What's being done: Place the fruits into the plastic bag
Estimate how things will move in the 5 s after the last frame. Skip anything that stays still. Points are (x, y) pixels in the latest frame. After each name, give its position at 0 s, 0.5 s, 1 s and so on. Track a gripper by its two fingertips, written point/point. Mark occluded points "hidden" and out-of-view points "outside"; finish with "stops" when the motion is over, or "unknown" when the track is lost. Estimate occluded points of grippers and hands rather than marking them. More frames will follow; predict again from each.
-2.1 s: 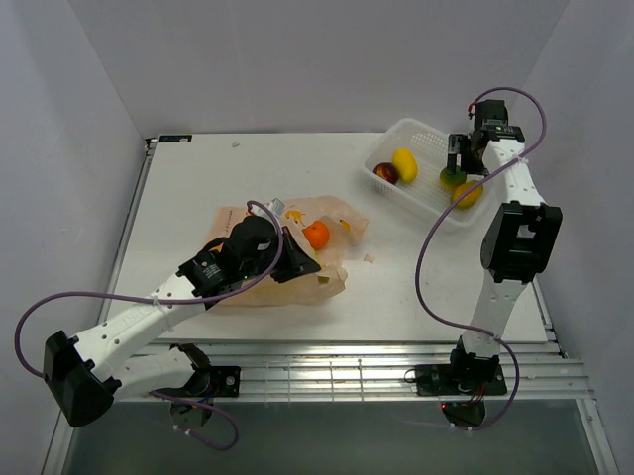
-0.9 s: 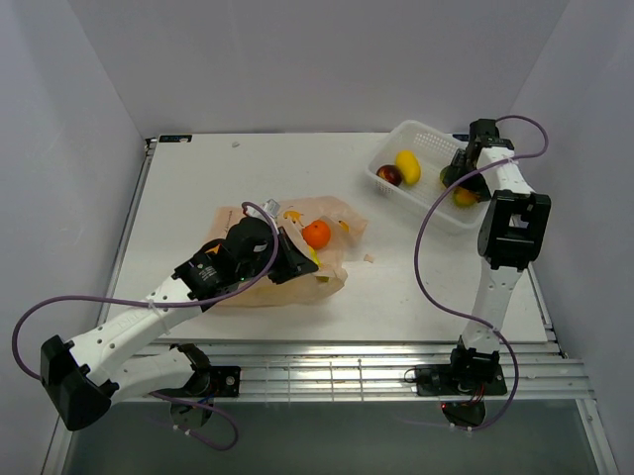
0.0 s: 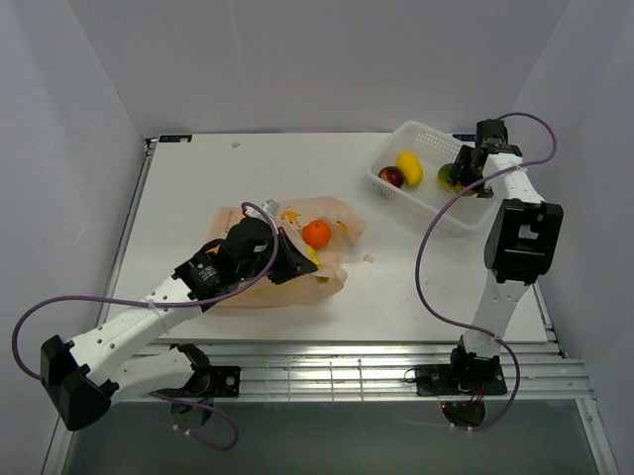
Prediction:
yellow-orange mango: (466, 183) (441, 181) (356, 226) (310, 241) hidden hidden hidden hidden hidden hidden hidden
robot's right gripper: (454, 187)/(478, 196) (414, 186)/(436, 189) (339, 257)/(352, 246) (297, 266)/(306, 253) (278, 263)/(292, 248) (285, 263)/(299, 247) (366, 214)/(392, 209) (441, 164)/(470, 174) (443, 164)/(470, 174) (440, 172)/(467, 181) (441, 171)/(463, 178)

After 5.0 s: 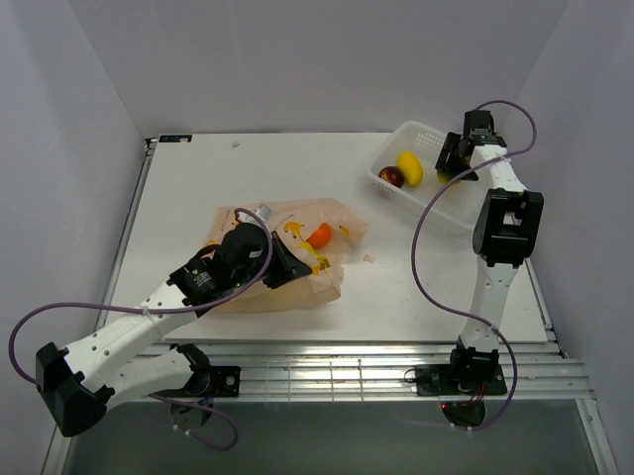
translucent plastic bag: (283, 255) (283, 254) (282, 254) (281, 254) (280, 253) (281, 254) (282, 254) (281, 253) (300, 235) (314, 226) (322, 220)
green-yellow citrus fruit: (450, 173) (401, 186) (320, 244) hidden hidden hidden hidden hidden hidden hidden hidden
orange: (317, 235) (317, 235) (317, 235) (317, 235) (317, 236) (316, 235) (316, 235) (317, 235) (324, 231) (340, 233) (351, 236)
yellow bananas: (295, 263) (295, 263) (295, 263) (295, 263) (295, 263) (295, 263) (295, 263) (295, 263) (297, 264) (310, 267) (316, 268)
robot's left gripper: (310, 269)/(310, 269) (310, 268)/(310, 268) (311, 267)/(311, 267) (311, 266)/(311, 266) (309, 264)/(309, 264) (310, 265)/(310, 265) (310, 265)/(310, 265) (309, 263)/(309, 263) (307, 209)/(307, 209) (271, 155)/(271, 155) (278, 176)/(278, 176)
robot's right gripper: (441, 171)/(463, 178) (394, 188)/(414, 189) (315, 248)/(328, 242) (280, 239)/(296, 233) (283, 247)/(302, 238) (340, 223)/(368, 209) (354, 235)/(376, 218) (349, 219)/(350, 219) (364, 162)/(365, 162) (410, 113)/(411, 112) (395, 178)/(395, 178)

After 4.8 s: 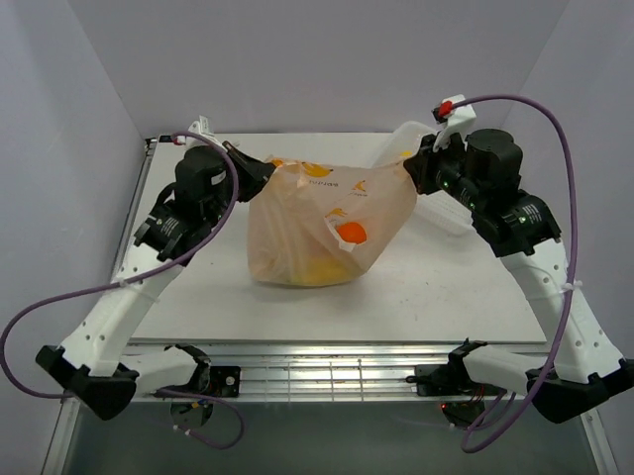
translucent plastic bag: (323, 220) (320, 221) (317, 223) (317, 228) (317, 230) (316, 230) (318, 228) (319, 225) (329, 207) (348, 205) (341, 209)
green-yellow citrus fruit: hidden hidden (346, 235) (346, 236) (346, 237) (346, 237) (347, 237) (345, 237) hidden (359, 267) hidden
orange: (351, 235) (351, 239) (352, 244) (355, 252) (357, 254) (357, 254) (359, 252) (355, 253) (358, 238) (384, 258) (367, 262)
yellow bananas: (319, 270) (311, 264) (303, 257) (302, 256) (302, 256) (302, 256) (302, 256) (301, 253) (304, 248) (317, 256) (307, 240)
robot's left gripper: (273, 165)/(273, 165) (274, 172)/(274, 172) (283, 147)/(289, 144) (260, 173)/(283, 164) (290, 218)/(317, 215) (275, 197)/(303, 192) (300, 195)/(300, 195) (298, 195)/(298, 195) (295, 185)/(295, 185) (286, 107)/(286, 107) (286, 137)/(286, 137)
robot's right gripper: (406, 161)/(406, 161) (379, 189)/(379, 189) (370, 187)/(381, 184) (379, 213)/(405, 181) (383, 228)/(399, 187) (386, 258)/(395, 217) (385, 272)/(392, 233) (372, 267)/(383, 238) (380, 198)/(380, 198) (436, 109)/(437, 109) (395, 176)/(396, 176)

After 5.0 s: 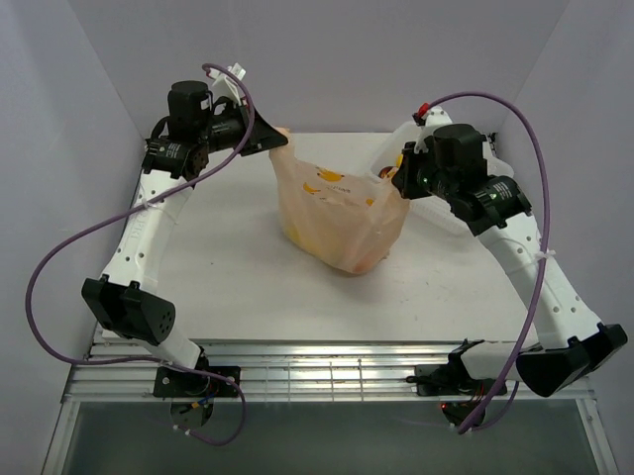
translucent plastic bag: (340, 209) (335, 214) (326, 221) (325, 221) (326, 224) (327, 229) (329, 233) (330, 238) (332, 243) (333, 247) (334, 251)
yellow bananas: (306, 238) (304, 238) (307, 236) (309, 236) (311, 238) (313, 241) (316, 243) (318, 246) (321, 249) (323, 252) (325, 254)
robot's left gripper: (286, 139)/(286, 139) (286, 142)/(286, 142) (286, 144)/(286, 144) (285, 146)/(285, 146) (284, 147)/(284, 147) (284, 147)/(284, 147) (283, 149)/(283, 149) (336, 206)/(336, 206) (348, 230)/(348, 230) (357, 237)/(357, 237) (357, 245)/(357, 245)
robot's right gripper: (393, 179)/(394, 179) (375, 180)/(401, 163) (374, 238)/(392, 205) (372, 262)/(380, 220) (355, 240)/(363, 200) (340, 246)/(346, 206) (342, 223)/(342, 223) (352, 202)/(352, 202) (352, 204)/(352, 203) (343, 220)/(345, 217) (347, 230)/(363, 210)

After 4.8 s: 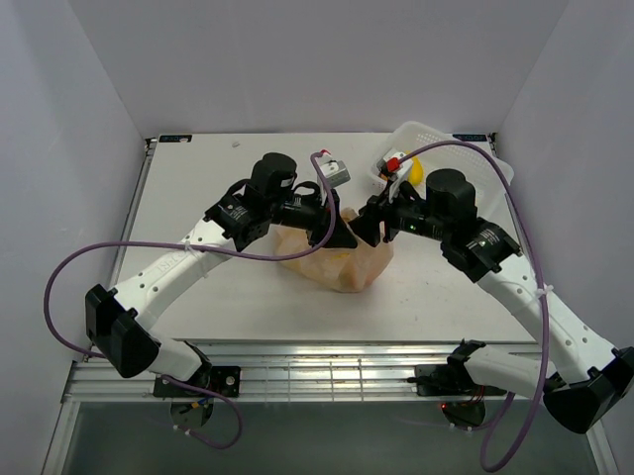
robot's left gripper: (357, 242)/(357, 242) (357, 241)/(357, 241) (359, 239)/(359, 239) (359, 239)/(359, 239) (359, 240)/(359, 240) (353, 235)/(354, 236) (346, 230)/(357, 247) (338, 228)/(349, 244) (345, 236)/(345, 236) (341, 231)/(348, 239) (324, 185)/(346, 198)
robot's right gripper: (344, 226)/(357, 212) (348, 248)/(361, 219) (345, 255)/(356, 224) (350, 251)/(368, 221) (345, 252)/(357, 223) (345, 242)/(345, 241) (347, 238)/(347, 237) (343, 235)/(344, 232) (334, 251)/(338, 234) (337, 238)/(337, 237) (343, 240)/(343, 240)

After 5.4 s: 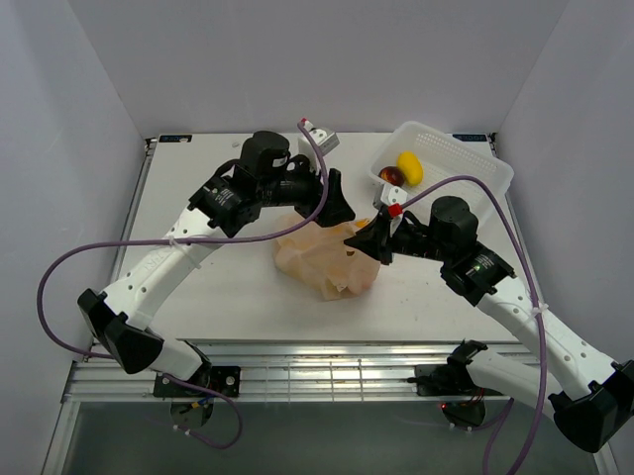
robot's left gripper: (336, 201)/(355, 215) (349, 214)/(349, 214) (348, 206)/(348, 206) (339, 201)/(346, 206) (344, 210)/(344, 210) (345, 209)/(345, 209) (351, 210)/(351, 210) (354, 205)/(354, 205) (355, 202)/(355, 202) (349, 197)/(349, 197) (351, 198)/(351, 198)
robot's right gripper: (343, 240)/(343, 239) (343, 240)/(343, 239) (345, 238)/(347, 233) (346, 237)/(351, 227) (345, 237)/(351, 227) (338, 241)/(350, 218) (338, 219)/(342, 213) (342, 221)/(345, 216) (348, 225)/(351, 220) (349, 234)/(357, 223) (349, 240)/(366, 209)

